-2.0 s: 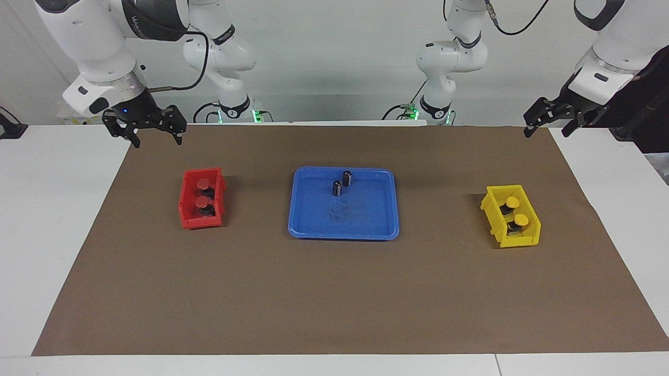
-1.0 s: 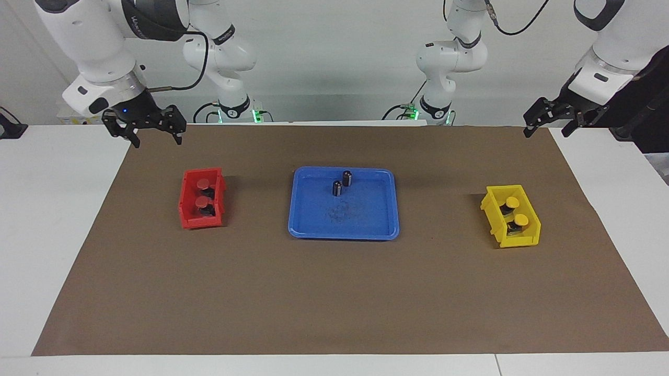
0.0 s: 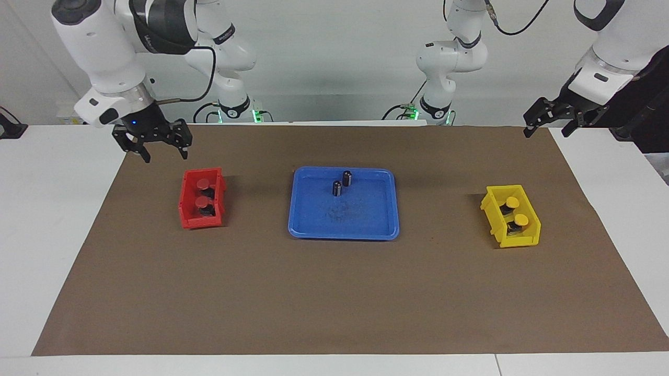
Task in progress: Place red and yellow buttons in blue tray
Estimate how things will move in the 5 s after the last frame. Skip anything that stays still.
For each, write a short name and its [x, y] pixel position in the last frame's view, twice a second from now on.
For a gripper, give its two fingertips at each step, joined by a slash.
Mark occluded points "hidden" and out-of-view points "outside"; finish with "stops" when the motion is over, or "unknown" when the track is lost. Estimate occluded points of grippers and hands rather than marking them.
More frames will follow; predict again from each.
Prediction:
red push button: [205, 206] [205, 206] [205, 206] [205, 206] [203, 205] [253, 198] [313, 197] [334, 204] [336, 209] stops
yellow push button: [517, 223] [517, 223] [517, 223] [517, 223] [517, 223] [517, 223] [517, 223] [517, 223] [517, 223] [518, 223] [525, 211]
robot's left gripper: [529, 134]/[565, 133] [529, 134]/[565, 133] [529, 134]/[565, 134] [529, 135]/[565, 134] [529, 135]/[564, 134] [529, 135]/[564, 134] [539, 153]/[571, 151] [519, 200]/[542, 197] [515, 222]/[537, 220] [513, 223]/[529, 222] [532, 212]/[545, 211]
robot's right gripper: [155, 167]/[188, 164] [182, 205]/[206, 202] [189, 207]/[210, 205] [193, 208]/[212, 206] [196, 207]/[209, 205] [219, 198]/[234, 195] [310, 199]/[324, 199] [331, 206]/[344, 205] [329, 210]/[343, 210] [276, 205]/[307, 205] [186, 185]/[215, 181]

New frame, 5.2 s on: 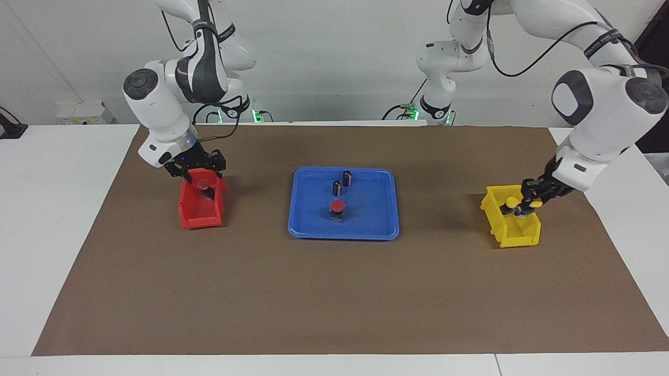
red push button: [206, 188] [206, 188] [206, 188] [205, 188] [201, 185] [213, 176] [269, 181] [305, 204] [308, 210] stops
yellow push button: [528, 208] [402, 204] [363, 208] stops
yellow push button: [509, 206] [509, 206] [509, 206] [509, 206] [509, 206] [509, 206] [509, 206] [509, 206] [511, 206] [492, 206] [424, 202]
robot's left gripper: [524, 204]/[538, 203] [389, 203]/[402, 202] [356, 206]/[369, 205] [352, 210]/[370, 209] [396, 201]/[426, 196] [505, 169]/[538, 169] [513, 194]/[538, 193] [510, 203]/[531, 202] [503, 206]/[520, 205] [521, 198]/[534, 197] [423, 200]/[436, 199]
robot's right gripper: [192, 181]/[219, 177] [187, 187]/[210, 182] [190, 189]/[210, 185] [195, 189]/[212, 186] [196, 187]/[208, 185] [201, 172]/[215, 169] [280, 180]/[293, 179] [300, 205]/[312, 204] [303, 210]/[316, 210] [264, 198]/[296, 200] [180, 161]/[217, 164]

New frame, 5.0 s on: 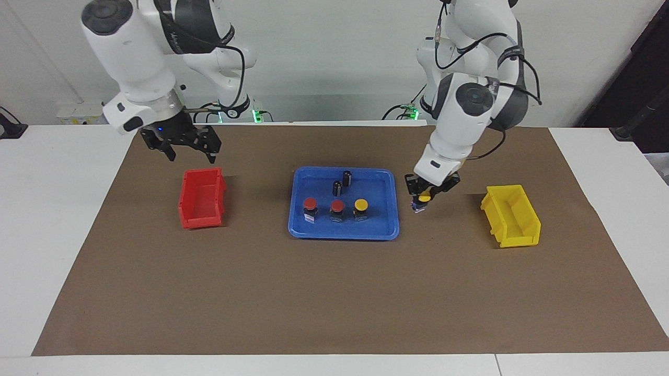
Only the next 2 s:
yellow push button: [421, 202] [386, 201] [383, 207] stops
robot's left gripper: [419, 200]/[432, 199] [379, 199]/[392, 199] [375, 206]/[387, 205] [378, 192]/[408, 190] [458, 166]/[491, 165]
robot's right gripper: [176, 160]/[213, 162] [114, 143]/[151, 144] [120, 148]/[158, 148] stops

